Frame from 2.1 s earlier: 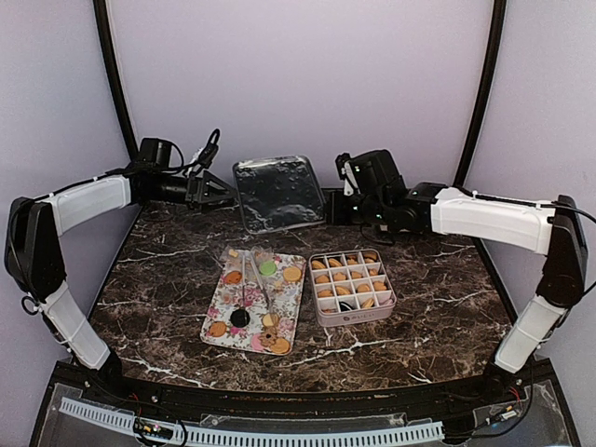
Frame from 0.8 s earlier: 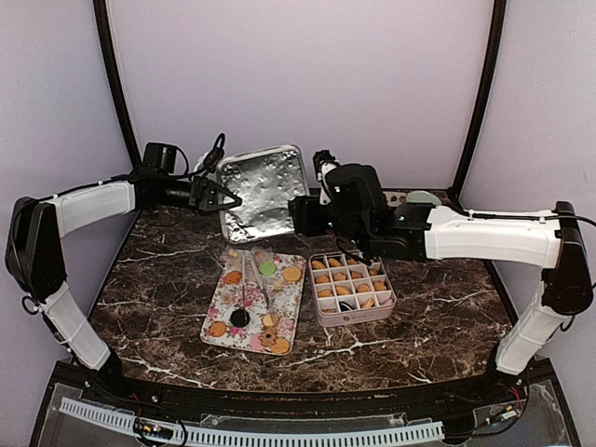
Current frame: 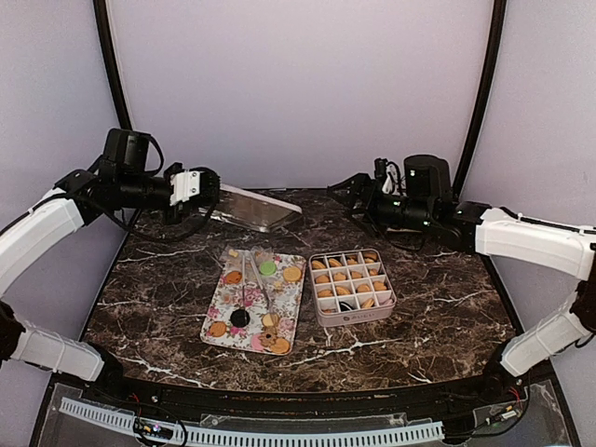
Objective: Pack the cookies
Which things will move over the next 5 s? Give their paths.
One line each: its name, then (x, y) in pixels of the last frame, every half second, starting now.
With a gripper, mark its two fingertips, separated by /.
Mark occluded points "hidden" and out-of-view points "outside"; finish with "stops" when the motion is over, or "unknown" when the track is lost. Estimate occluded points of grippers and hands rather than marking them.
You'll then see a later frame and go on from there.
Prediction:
pink tin lid with rabbit picture: (251, 208) (247, 213) (249, 211) (252, 207) (278, 211) (311, 217) (358, 263) (361, 276) (368, 272) (370, 285) (371, 285)
robot's left gripper: (218, 196)/(218, 202) (218, 203)/(218, 207) (216, 190)/(217, 193) (222, 192)/(223, 195) (229, 193)/(229, 196) (244, 196)/(241, 228) (255, 203)/(241, 245) (273, 237)/(257, 273) (287, 247)/(273, 280) (290, 249)/(278, 281) (296, 253)/(287, 284)
robot's right gripper: (328, 191)/(345, 214) (310, 195)/(320, 222) (293, 193)/(296, 219) (303, 185)/(300, 213) (288, 197)/(286, 210) (332, 206)/(331, 209) (379, 253)/(379, 256) (378, 261)/(380, 276) (382, 251)/(399, 268) (381, 271)/(406, 284) (371, 263)/(398, 274)

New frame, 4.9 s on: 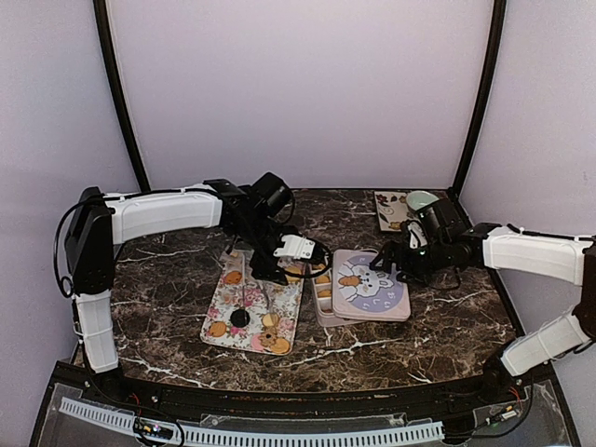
pink tin lid with rabbit picture: (371, 285) (371, 285) (371, 285) (364, 286) (355, 286) (352, 283) (353, 279) stops
robot's left gripper: (295, 253)/(286, 285) (298, 253)/(290, 285) (296, 259)/(287, 290) (300, 263)/(293, 293) (304, 264)/(301, 291) (308, 258)/(308, 284) (309, 254)/(310, 279) (305, 256)/(306, 280) (298, 257)/(299, 281) (314, 251)/(323, 270) (311, 240)/(322, 257)
robot's right gripper: (371, 266)/(397, 277) (394, 255)/(423, 268) (385, 277)/(411, 291) (378, 273)/(402, 288) (365, 267)/(391, 282) (361, 262)/(389, 276) (360, 261)/(389, 273) (355, 255)/(383, 266) (360, 255)/(389, 265) (362, 268)/(389, 277) (361, 267)/(387, 276)

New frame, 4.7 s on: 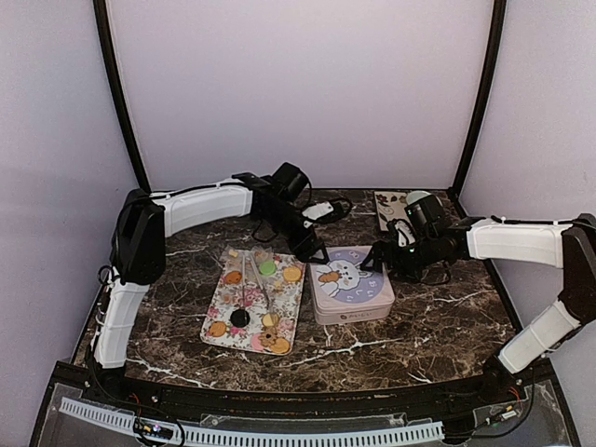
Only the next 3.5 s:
robot's left gripper: (315, 244)/(326, 261) (309, 242)/(320, 259) (309, 241)/(321, 259) (310, 238)/(323, 257) (229, 206)/(248, 216) (159, 241)/(184, 250) (146, 241)/(174, 247) (142, 238)/(171, 243)
robot's right gripper: (361, 267)/(388, 276) (358, 266)/(384, 276) (359, 268)/(385, 277) (356, 272)/(382, 279) (390, 222)/(421, 231) (468, 252)/(501, 264) (474, 239)/(505, 253) (458, 231)/(490, 238)

